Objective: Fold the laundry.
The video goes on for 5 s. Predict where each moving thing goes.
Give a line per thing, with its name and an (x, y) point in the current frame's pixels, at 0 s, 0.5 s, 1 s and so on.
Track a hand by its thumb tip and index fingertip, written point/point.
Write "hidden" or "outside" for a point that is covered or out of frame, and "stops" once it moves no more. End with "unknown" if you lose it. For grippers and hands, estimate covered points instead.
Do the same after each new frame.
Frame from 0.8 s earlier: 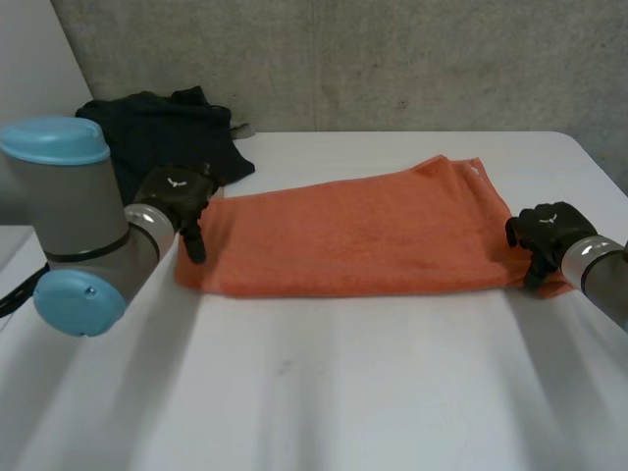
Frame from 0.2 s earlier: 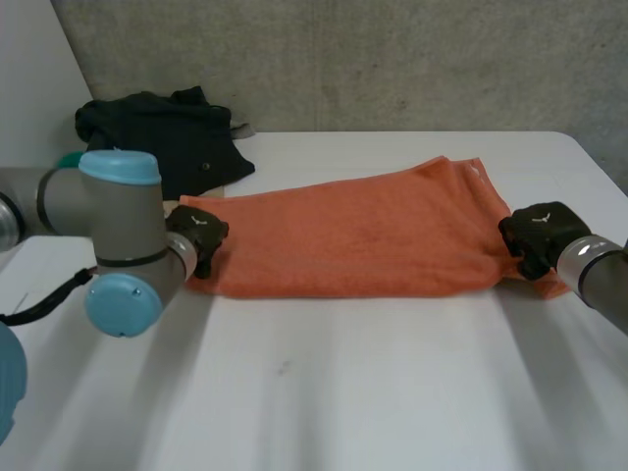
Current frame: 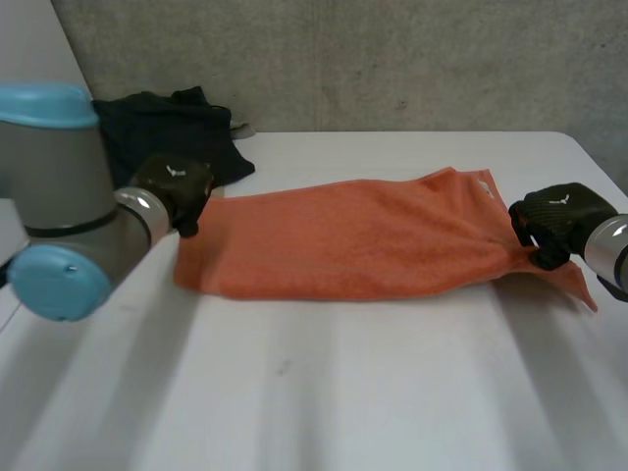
orange towel: (378, 242) (378, 241) (386, 254) (392, 258) (397, 259) (397, 258) (397, 262) (397, 263) (400, 261) (412, 308) (437, 64)
left robot hand: (188, 234)/(206, 196) (201, 292)/(225, 251) (197, 236)/(213, 207) (205, 265)/(226, 231) (214, 302)/(241, 264) (213, 289)/(238, 257) (217, 312)/(247, 262) (227, 319)/(255, 282) (221, 293)/(248, 265) (177, 303)/(197, 283) outside
right robot hand: (537, 260)/(525, 244) (519, 237)/(512, 221) (524, 241)/(515, 225) (518, 260)/(507, 241) (513, 278)/(501, 257) (528, 279)/(515, 258) (535, 288)/(518, 267) (518, 303)/(502, 282) (523, 304)/(507, 282) (587, 359)/(549, 339) outside

